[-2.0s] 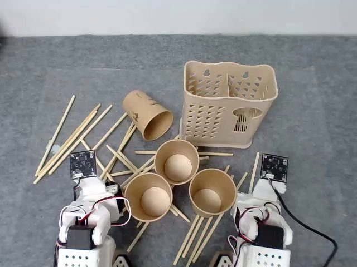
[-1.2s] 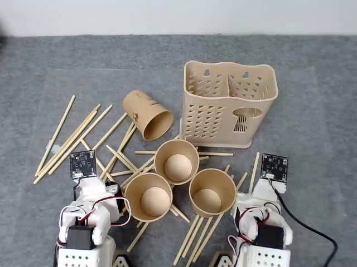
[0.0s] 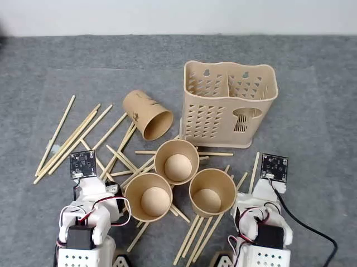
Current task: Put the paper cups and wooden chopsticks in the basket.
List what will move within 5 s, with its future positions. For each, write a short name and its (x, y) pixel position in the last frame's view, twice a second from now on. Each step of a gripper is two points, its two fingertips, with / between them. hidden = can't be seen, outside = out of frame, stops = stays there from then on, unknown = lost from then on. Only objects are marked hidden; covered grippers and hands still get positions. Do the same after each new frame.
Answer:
brown paper cup: (212, 193) (212, 193) (212, 193) (212, 193) (212, 193) (214, 194) (215, 195) (215, 195) (214, 195) (214, 178) (219, 138)
wooden chopstick: (248, 200) (247, 200) (240, 199) stops
right gripper: (252, 196)/(258, 197) (255, 190)/(261, 191) (262, 157)/(267, 157) (243, 161)/(248, 161) (230, 179)/(239, 179) (229, 186)/(242, 185) (231, 189)/(246, 187) (233, 187)/(249, 186) (231, 190)/(243, 189) (234, 175)/(241, 175) (246, 135)/(254, 135)

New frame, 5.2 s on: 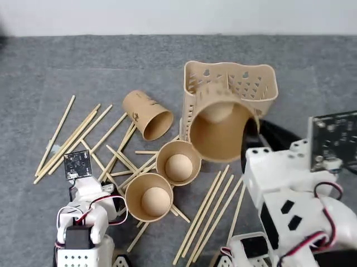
brown paper cup: (221, 122) (250, 95) (255, 90) (257, 79) (261, 66) (253, 82) (250, 91) (248, 91) (251, 89) (273, 88) (279, 92)
beige plastic basket: (226, 105) (226, 105) (225, 100) (225, 101) (226, 105) (226, 104) (227, 104) (225, 104) (228, 102) (251, 100) (257, 101)
right gripper: (250, 118)/(259, 119) (273, 95)/(280, 95) (275, 94)/(282, 95) (276, 88)/(282, 89) (277, 78)/(283, 80) (270, 88)/(276, 90) (265, 92)/(271, 94) (263, 91)/(268, 93) (266, 89)/(271, 92) (287, 90)/(293, 93) (273, 102)/(283, 103)

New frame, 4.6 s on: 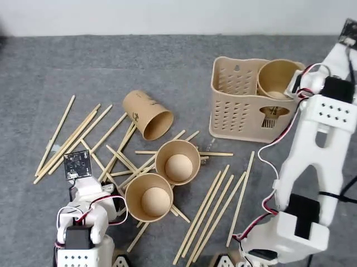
brown paper cup: (277, 88) (279, 93) (281, 97) stops
brown paper cup: (178, 162) (178, 162) (178, 162) (177, 162) (174, 166) (170, 168) (188, 148) (231, 116) (275, 84) (283, 84) (283, 91)
brown paper cup: (149, 197) (149, 197) (149, 197) (149, 197) (148, 207) (167, 231) (199, 247) (202, 248) (204, 249) stops
left gripper: (96, 189)/(103, 187) (96, 189)/(103, 187) (96, 189)/(103, 187) (96, 189)/(103, 187) (96, 189)/(103, 187) (96, 189)/(103, 187) (95, 188)/(102, 188) (94, 188)/(101, 188) (93, 188)/(100, 189) (102, 184)/(113, 187) (115, 179)/(129, 184)
right gripper: (291, 91)/(297, 93) (268, 104)/(279, 106) (245, 118)/(262, 118) (195, 155)/(212, 149) (186, 168)/(198, 163) (186, 167)/(192, 164) (205, 148)/(210, 146) (248, 120)/(253, 120) (291, 93)/(297, 95) (302, 96)/(311, 100) (305, 107)/(319, 113)

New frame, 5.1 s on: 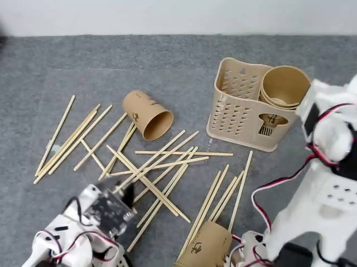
left gripper: (117, 178)/(133, 183) (115, 174)/(132, 179) (114, 169)/(131, 176) (128, 180)/(145, 190) (145, 196)/(157, 211) (163, 217)/(166, 235) (177, 233)/(173, 253) (175, 233)/(171, 253) (176, 231)/(174, 251) (177, 236)/(173, 256) (182, 252)/(174, 266)
right gripper: (305, 109)/(320, 115) (286, 134)/(300, 138) (266, 159)/(280, 161) (264, 167)/(278, 168) (264, 168)/(278, 170) (281, 170)/(294, 173) (312, 174)/(325, 181) (340, 193)/(349, 203) (356, 211)/(356, 222) outside outside

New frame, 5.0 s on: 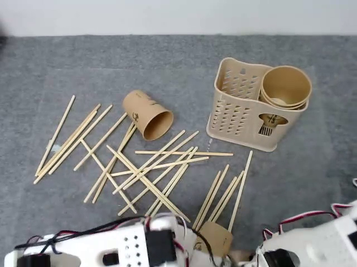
brown paper cup: (206, 249) (206, 249) (206, 249) (208, 250) (209, 241) (211, 213) (210, 202) (229, 179) (254, 147) (273, 120) (291, 94)
wooden chopstick: (197, 217) (197, 217) (197, 217) (196, 217) (192, 215) (185, 209) (183, 206) stops
wooden chopstick: (206, 211) (206, 211) (205, 212) (205, 211) (201, 209) (192, 203) (189, 201) stops
wooden chopstick: (209, 222) (209, 222) (208, 223) (208, 222) (202, 217) (195, 205) (193, 200) stops
wooden chopstick: (217, 215) (216, 216) (216, 216) (216, 215) (209, 211) (196, 208) (194, 210) (206, 215) (212, 217) stops
wooden chopstick: (149, 162) (149, 163) (149, 164) (149, 163) (147, 159) (144, 154) stops
wooden chopstick: (161, 160) (161, 161) (161, 162) (161, 161) (159, 158) (157, 153) stops
wooden chopstick: (154, 186) (154, 187) (154, 188) (154, 187) (151, 184) (145, 179) stops
left gripper: (182, 252)/(174, 266) (182, 254)/(174, 266) (181, 254)/(173, 266) (186, 257)/(179, 266) (189, 246)/(185, 261) (192, 216)/(195, 231) (191, 203)/(196, 210) (207, 175)/(212, 180) (231, 142)/(236, 146) (250, 116)/(255, 120) (269, 90)/(274, 94)

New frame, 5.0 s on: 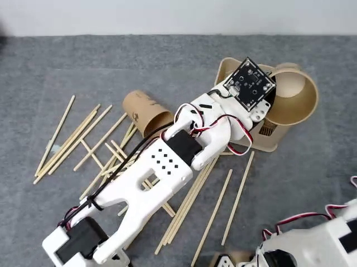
brown paper cup: (291, 94) (298, 88) (306, 83) (295, 84) (291, 77) (287, 84) stops
left gripper: (269, 90)/(274, 94) (268, 71)/(281, 79) (266, 51)/(289, 64) (185, 42)/(201, 51) (68, 69)/(81, 70) (59, 100)/(70, 101) (38, 137)/(44, 137) (47, 150)/(51, 150) (50, 150)/(54, 149) (49, 149)/(53, 148) (47, 146)/(51, 145)
right gripper: outside outside outside (346, 155)/(356, 162) (298, 107)/(308, 110) (305, 115)/(315, 118) (306, 126)/(315, 128) (275, 138)/(284, 139) (258, 150)/(266, 149) (230, 152)/(237, 150) (201, 146)/(207, 142)

